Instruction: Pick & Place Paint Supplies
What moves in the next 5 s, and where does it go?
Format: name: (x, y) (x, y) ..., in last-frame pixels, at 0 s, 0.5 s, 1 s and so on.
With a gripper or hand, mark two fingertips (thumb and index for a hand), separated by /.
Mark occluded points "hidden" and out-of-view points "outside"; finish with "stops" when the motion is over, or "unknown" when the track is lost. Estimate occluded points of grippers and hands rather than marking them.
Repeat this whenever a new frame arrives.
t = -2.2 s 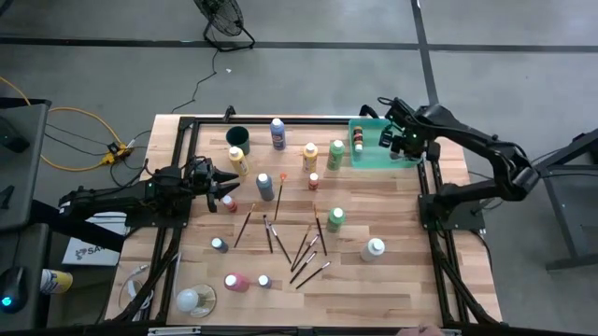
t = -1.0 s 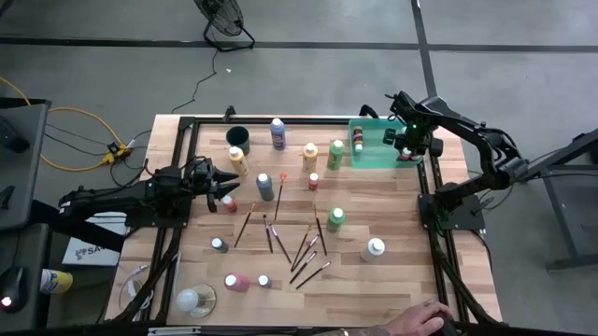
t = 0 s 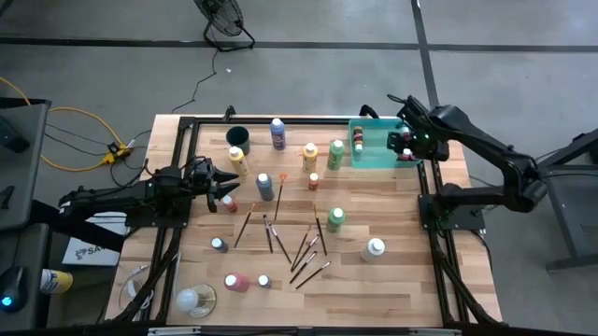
light green paint bottle: (335, 220) (335, 220) (335, 220) (335, 220) (335, 220) (335, 220) (335, 220) (335, 220) (335, 220) (341, 206) (356, 176)
robot's right gripper: (400, 156)/(416, 159) (406, 185)/(421, 182) (401, 215)/(414, 207) (356, 229)/(369, 224) (350, 231)/(362, 224) (349, 228)/(351, 211) (338, 223)/(340, 207) (335, 223)/(337, 207) (334, 221)/(336, 209) (335, 212)/(338, 206) (362, 165)/(366, 160)

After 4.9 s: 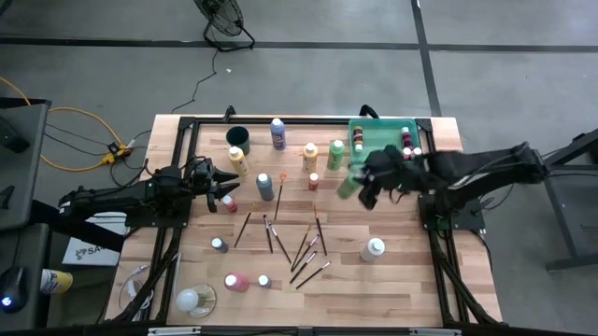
light green paint bottle: (350, 185) (376, 142) (384, 135) (387, 133) (391, 132) (392, 131) (394, 132) stops
human hand: outside outside (425, 332)/(430, 325) (432, 329)/(438, 322) (443, 321)/(448, 314) (449, 316)/(452, 307) (447, 320)/(450, 314) (441, 326)/(448, 322) outside outside outside
robot's right gripper: (356, 175)/(359, 169) (380, 128)/(387, 125) (387, 118)/(394, 117) (391, 120)/(398, 121) (396, 117)/(403, 118) (399, 115)/(405, 117) (399, 116)/(405, 117) (404, 116)/(411, 118) (401, 117)/(410, 119) (395, 117)/(409, 120) (365, 147)/(374, 136)

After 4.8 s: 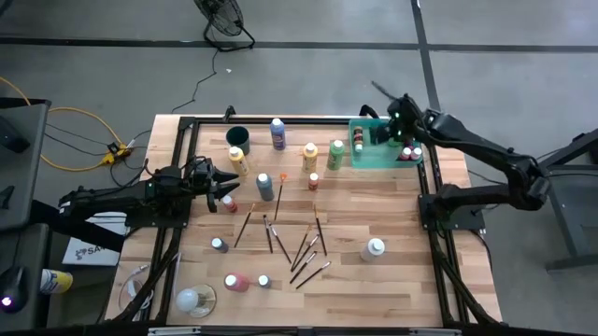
green paint bottle: (335, 155) (335, 155) (335, 155) (335, 155) (335, 155) (335, 156) (363, 144) (381, 146) (395, 150) stops
robot's right gripper: (374, 134)/(387, 130) (349, 159)/(354, 144) (333, 155)/(346, 140) (327, 152)/(340, 139) (331, 147)/(337, 142) (335, 142)/(340, 140) (361, 123)/(368, 121) (391, 131)/(398, 132) (402, 133)/(410, 135) (399, 137)/(407, 138) (397, 139)/(404, 140)

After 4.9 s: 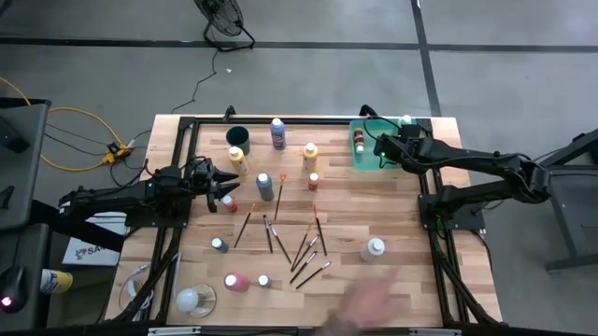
robot's right gripper: (397, 139)/(405, 139) (396, 139)/(404, 140) (396, 140)/(404, 140) (394, 141)/(403, 142) (397, 147)/(406, 148) (390, 154)/(406, 154) (381, 188)/(391, 181) (339, 198)/(345, 185) (312, 189)/(320, 177) (308, 184)/(317, 173) (308, 180)/(315, 172)

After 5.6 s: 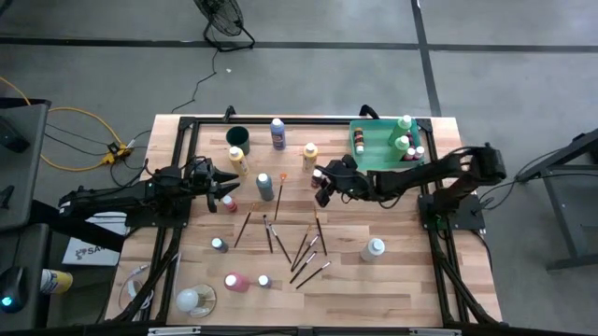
small orange-red paint bottle: (316, 179) (346, 162) (377, 146) (379, 152) (380, 158) stops
robot's right gripper: (313, 175)/(317, 171) (355, 149)/(360, 146) (373, 140)/(379, 139) (375, 147)/(381, 147) (382, 150)/(389, 151) (382, 155)/(390, 155) (382, 156)/(389, 157) (377, 157)/(392, 158) (376, 156)/(391, 154) (375, 182)/(385, 175) (390, 228)/(391, 213)

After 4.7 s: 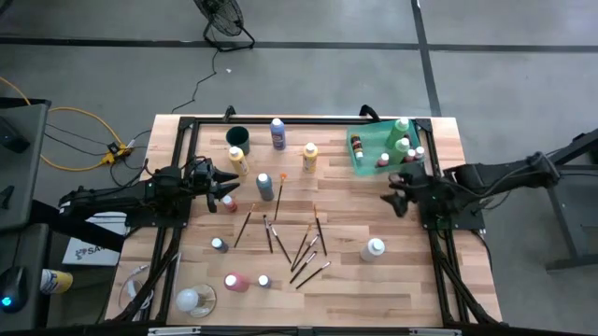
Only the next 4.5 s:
white paint bottle: (372, 249) (372, 249) (372, 250) (371, 251) (360, 233) (350, 180) (365, 136) (375, 130) (380, 130) (386, 130)
robot's right gripper: (381, 199)/(389, 188) (392, 244)/(388, 228) (374, 259)/(370, 245) (370, 252)/(368, 245) (360, 235)/(359, 228) (348, 163)/(352, 157) (369, 124)/(375, 120) (375, 114)/(382, 113) (380, 111)/(386, 111) (388, 112)/(395, 112)

